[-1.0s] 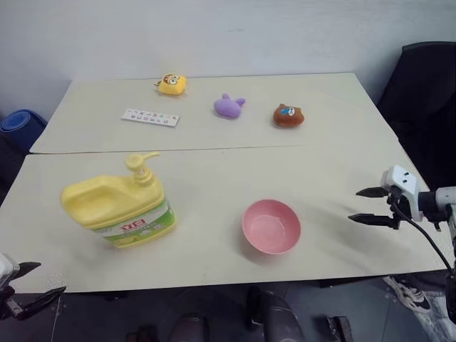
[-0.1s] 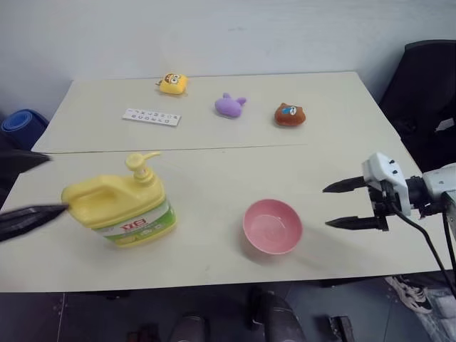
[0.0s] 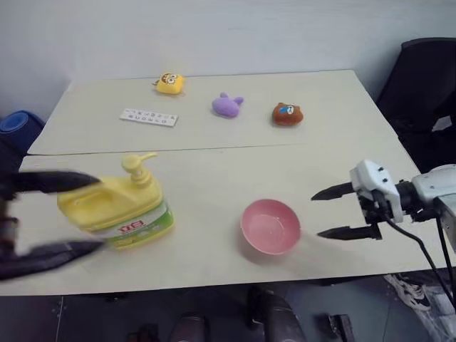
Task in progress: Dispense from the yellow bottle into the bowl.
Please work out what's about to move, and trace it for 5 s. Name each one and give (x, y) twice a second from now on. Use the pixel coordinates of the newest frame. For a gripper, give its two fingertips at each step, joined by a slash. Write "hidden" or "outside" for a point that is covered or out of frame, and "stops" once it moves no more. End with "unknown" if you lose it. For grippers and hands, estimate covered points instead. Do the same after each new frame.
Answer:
pink bowl: (271, 227) (271, 226) (272, 223) (270, 211) (246, 166) (190, 148) (156, 150) (149, 153) stops
left gripper: (100, 180)/(105, 244) (156, 247)/(143, 308) (160, 240)/(156, 296) (160, 216)/(165, 269) (139, 143)/(154, 185) (107, 116)/(120, 132) (119, 144)/(121, 148) (115, 157)/(118, 160) (110, 154)/(113, 157) (114, 157)/(116, 160) (117, 159)/(119, 162)
right gripper: (311, 199)/(316, 234) (283, 227)/(288, 261) (275, 236)/(276, 254) (270, 230)/(267, 238) (254, 187)/(251, 196) (204, 166)/(203, 177) (178, 167)/(179, 180) (172, 171)/(175, 183) stops

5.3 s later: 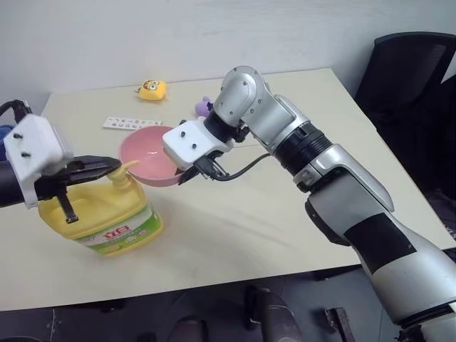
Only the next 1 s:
pink bowl: (152, 156) (203, 181) (232, 197)
left gripper: (119, 161)/(121, 164) (109, 163)/(114, 204) (113, 225)/(121, 279)
right gripper: (175, 174)/(178, 185) (219, 199)/(221, 208) (239, 217)/(241, 223)

